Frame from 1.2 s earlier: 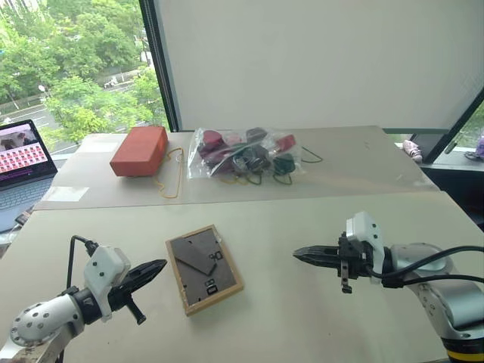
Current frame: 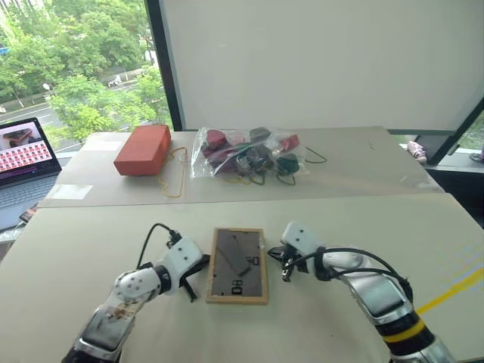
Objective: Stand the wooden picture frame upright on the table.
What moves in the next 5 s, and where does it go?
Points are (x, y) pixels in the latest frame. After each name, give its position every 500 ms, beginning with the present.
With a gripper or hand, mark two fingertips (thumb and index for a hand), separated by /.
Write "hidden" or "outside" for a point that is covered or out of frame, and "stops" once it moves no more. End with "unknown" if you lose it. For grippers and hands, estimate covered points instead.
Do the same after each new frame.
wooden picture frame: (238, 265) (247, 268) (250, 270) (251, 271) (245, 271) (239, 269) (244, 267) (248, 267) (250, 268) stops
left gripper: (211, 256)/(211, 259) (219, 258)/(219, 261) (207, 259)/(208, 265) (196, 261)/(196, 280) (215, 265)/(211, 294) (226, 269)/(222, 292) (228, 275)/(226, 288) (232, 275)/(229, 288) (234, 277)/(232, 289) (237, 279)/(234, 291) (235, 275)/(232, 288)
right gripper: (268, 251)/(267, 253) (270, 248)/(270, 251) (274, 249)/(274, 252) (282, 266)/(282, 268) (275, 284)/(275, 288) (273, 282)/(273, 285) (269, 253)/(264, 259) (248, 235)/(234, 254) (263, 238)/(249, 264) (294, 234)/(283, 262) (293, 249)/(295, 282)

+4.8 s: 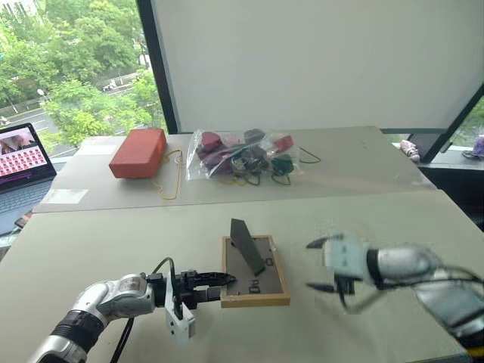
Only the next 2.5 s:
wooden picture frame: (253, 271) (250, 262) (251, 241) (261, 201) (254, 223) (257, 223)
left gripper: (237, 279)/(234, 292) (233, 268)/(230, 283) (219, 255)/(222, 276) (192, 245)/(209, 274) (191, 243)/(209, 272) (185, 245)/(206, 273)
right gripper: (306, 247)/(306, 284) (274, 253)/(279, 278) (264, 239)/(268, 254) (273, 198)/(271, 203) (267, 217)/(264, 222) (302, 224)/(292, 240)
human hand: outside (2, 229)/(3, 225) (12, 239)/(17, 229) (14, 233)/(17, 223) outside outside

